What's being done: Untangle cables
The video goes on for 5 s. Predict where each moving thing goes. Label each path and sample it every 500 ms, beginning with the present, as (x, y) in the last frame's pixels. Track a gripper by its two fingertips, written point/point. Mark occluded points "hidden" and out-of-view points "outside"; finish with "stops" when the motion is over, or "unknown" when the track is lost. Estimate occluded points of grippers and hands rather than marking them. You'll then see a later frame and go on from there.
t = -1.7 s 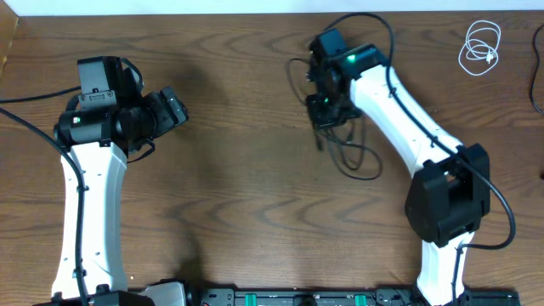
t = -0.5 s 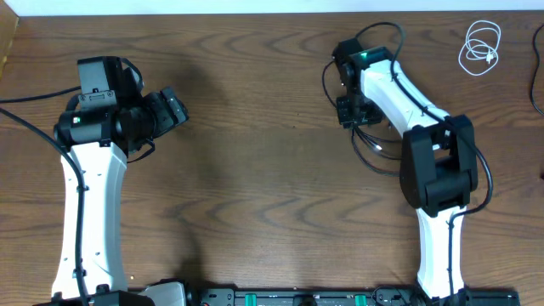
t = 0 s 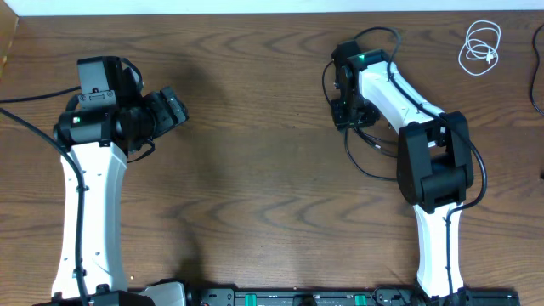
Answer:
looped black cable: (363, 132) (359, 131) (360, 106) (456, 129) (529, 186) (536, 198) (535, 185) (532, 162) (522, 123) (524, 135) (520, 144)
black cable with plug: (537, 70) (537, 70) (537, 70) (537, 70) (537, 70) (536, 69) (535, 68) (529, 59) (521, 51) stops
robot's right gripper: (343, 129)/(357, 127) (348, 132)/(348, 132) (348, 92)/(348, 92) (497, 78)/(497, 78) outside outside outside outside (538, 63)/(538, 63) outside outside

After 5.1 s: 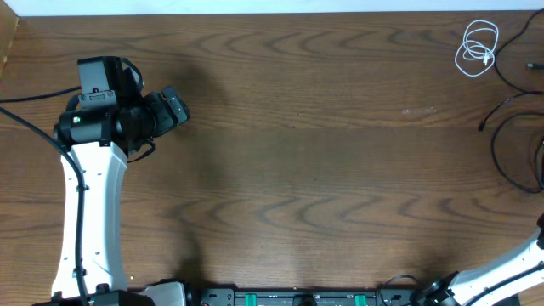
robot's left gripper: (149, 128)/(185, 106) (149, 128)/(185, 106) (149, 128)/(185, 106) (149, 128)/(185, 106) (149, 128)/(185, 106) (149, 128)/(185, 106) (149, 128)/(185, 106) (149, 128)/(185, 106) (149, 128)/(185, 106) (140, 132)/(177, 110) (137, 137)/(183, 132)
robot's right gripper: outside outside (469, 54)/(524, 59) (425, 122)/(477, 120) (429, 101)/(484, 95) (421, 122)/(480, 106) (403, 164)/(455, 152) (396, 175)/(443, 164) stops

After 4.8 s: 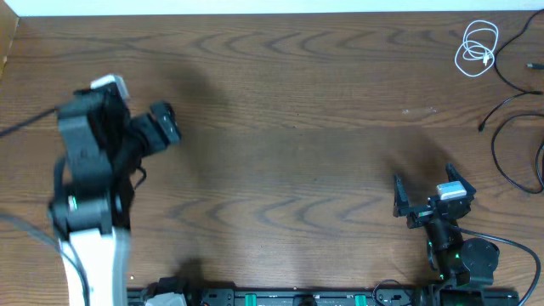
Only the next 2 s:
robot's left gripper: (127, 122)/(171, 108) (153, 162)/(198, 163) (165, 171)/(209, 177) stops

